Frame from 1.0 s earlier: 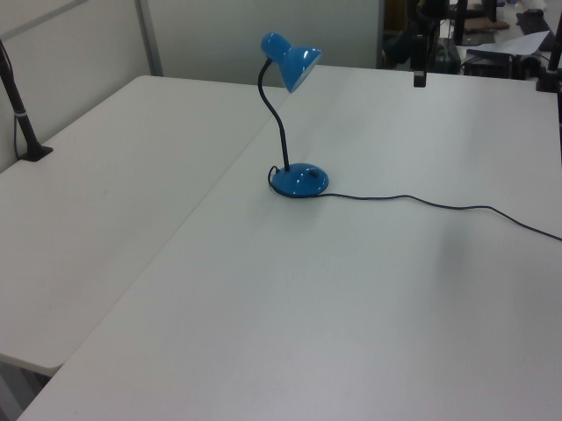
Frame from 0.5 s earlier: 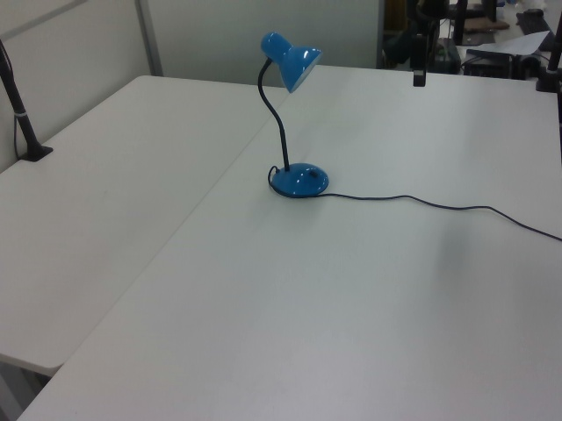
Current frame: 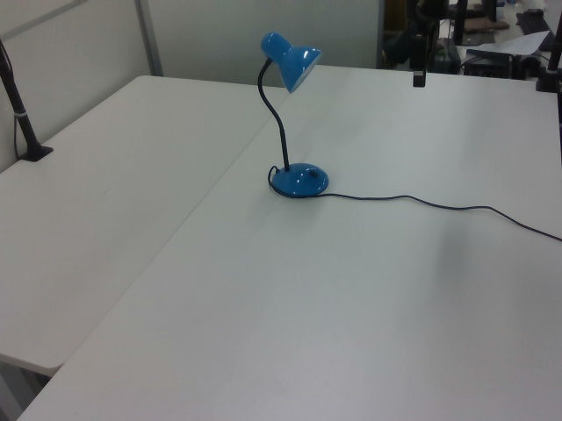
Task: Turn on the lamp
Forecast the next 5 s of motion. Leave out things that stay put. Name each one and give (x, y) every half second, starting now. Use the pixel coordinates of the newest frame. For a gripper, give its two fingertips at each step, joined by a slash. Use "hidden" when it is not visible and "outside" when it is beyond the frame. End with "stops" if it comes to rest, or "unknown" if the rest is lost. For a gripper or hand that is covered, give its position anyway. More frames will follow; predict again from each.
gripper: (428, 66)/(419, 86) (425, 78)/(423, 85) (424, 83)/(424, 83) (384, 99)/(384, 99) (347, 135)/(347, 135) (324, 157)/(323, 157) (316, 158)/(315, 159) (312, 166)/(312, 166) stops

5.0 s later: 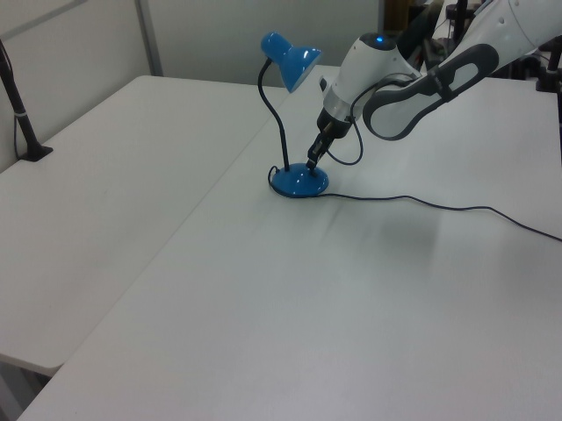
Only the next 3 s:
gripper: (311, 167)/(311, 167) (314, 166)/(314, 167) (314, 170)/(314, 170) (311, 169)/(311, 169) (312, 163)/(312, 164) (366, 135)/(365, 137) (410, 95)/(402, 111)

